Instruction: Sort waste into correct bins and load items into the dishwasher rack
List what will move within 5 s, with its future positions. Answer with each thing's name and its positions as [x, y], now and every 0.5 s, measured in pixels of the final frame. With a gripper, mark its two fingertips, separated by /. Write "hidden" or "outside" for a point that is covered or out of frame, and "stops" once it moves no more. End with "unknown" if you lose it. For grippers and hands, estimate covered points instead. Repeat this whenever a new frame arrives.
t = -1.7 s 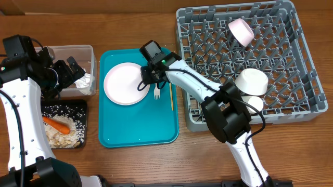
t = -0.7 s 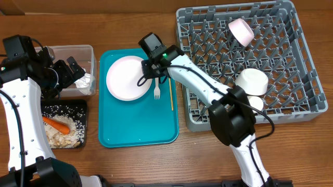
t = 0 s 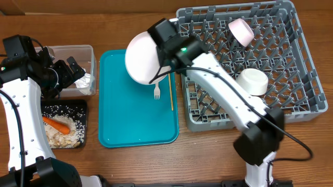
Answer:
pink plate: [149, 58] [212, 32] [235, 31] [230, 43] [227, 52] [226, 55] stops
robot's right gripper: [174, 51]/[174, 51] [245, 28]/[245, 28] [266, 29]/[266, 29] [256, 42]/[257, 42] [246, 45]/[247, 45] [230, 49]/[250, 45] [212, 43]/[231, 41] [157, 66]/[178, 61] [146, 81]/[160, 78] [151, 82]/[163, 82] [153, 84]/[160, 83]

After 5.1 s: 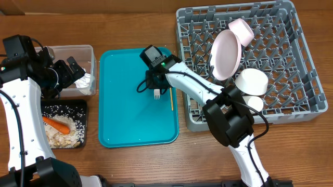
white plastic fork: [157, 82] [157, 82] [157, 82] [164, 72] [191, 56] [204, 59] [207, 66] [207, 70] stops
robot's right gripper: [153, 84]/[160, 83] [156, 84]/[159, 84] [157, 84]/[159, 84] [164, 77]/[166, 77] [196, 57]/[198, 57] [205, 61]/[209, 61] [204, 65]/[213, 65] [190, 59]/[198, 58] [157, 75]/[166, 73] [148, 87]/[166, 83] [156, 85]/[165, 83]

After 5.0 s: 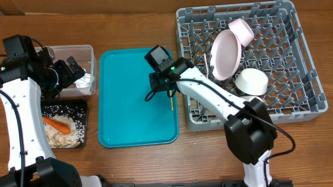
wooden chopstick: [170, 84] [170, 84] [170, 84] [169, 84] [167, 84] [166, 84] [166, 82] [172, 66] [205, 49] [217, 45] [213, 48]
robot's right gripper: [156, 85]/[165, 83] [161, 85]/[169, 84] [165, 87]/[173, 86] [165, 88]/[173, 87] [165, 89]/[169, 88] [167, 89]/[168, 89] [167, 87]/[167, 87] [167, 72]/[167, 72] [209, 55]/[209, 55] [217, 52]/[218, 52] [213, 53]/[213, 53]

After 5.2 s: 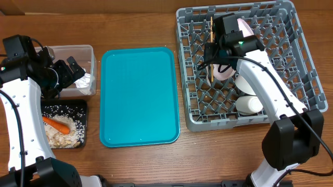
wooden chopstick: [212, 49] [207, 59] [202, 68] [199, 73] stops
robot's right gripper: [212, 55]/[212, 55] [210, 58]/[210, 58] [208, 58]/[212, 58] [207, 62]/[215, 62] [206, 61]/[232, 60] [209, 64]/[238, 63] [209, 62]/[237, 61] [236, 56]/[271, 50] [262, 109]/[297, 103] [250, 105]/[281, 98] [242, 102]/[270, 98]

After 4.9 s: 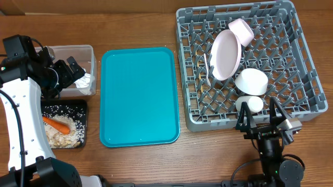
robot's left gripper: [63, 89]/[84, 72] [63, 89]/[84, 72] [63, 89]/[84, 72] [63, 89]/[84, 72] [63, 89]/[84, 72] [63, 89]/[84, 72] [63, 89]/[84, 72] [78, 82]/[108, 75] [89, 118]/[121, 122] [101, 104]/[129, 111] [101, 107]/[126, 109]
robot's right gripper: [243, 102]/[271, 97] [240, 103]/[266, 99] [233, 107]/[260, 103] stops

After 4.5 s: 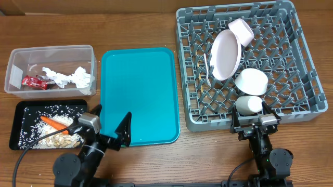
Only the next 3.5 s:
robot's left gripper: [101, 104]/[129, 111] [101, 107]/[126, 109] [97, 110]/[123, 111] [92, 110]/[120, 111] stops

